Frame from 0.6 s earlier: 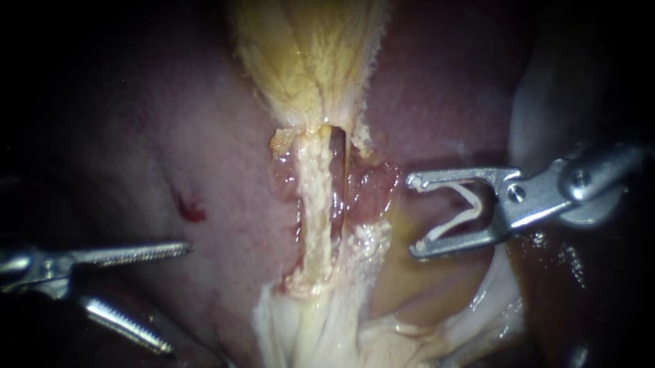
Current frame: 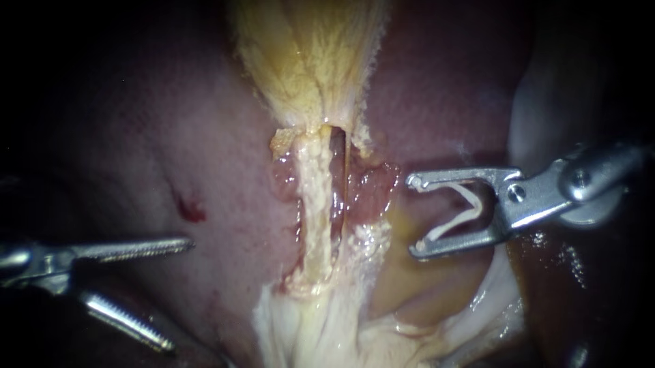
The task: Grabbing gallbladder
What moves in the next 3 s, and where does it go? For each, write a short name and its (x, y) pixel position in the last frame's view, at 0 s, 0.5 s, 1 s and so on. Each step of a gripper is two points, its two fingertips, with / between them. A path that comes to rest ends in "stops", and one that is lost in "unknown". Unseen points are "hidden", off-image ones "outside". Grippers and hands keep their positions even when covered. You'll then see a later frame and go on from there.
left gripper: (193, 243)/(174, 349) (222, 173)/(214, 282) (256, 125)/(259, 223) (286, 119)/(292, 201) (305, 126)/(309, 173) (302, 133)/(302, 145) (283, 129)/(281, 140)

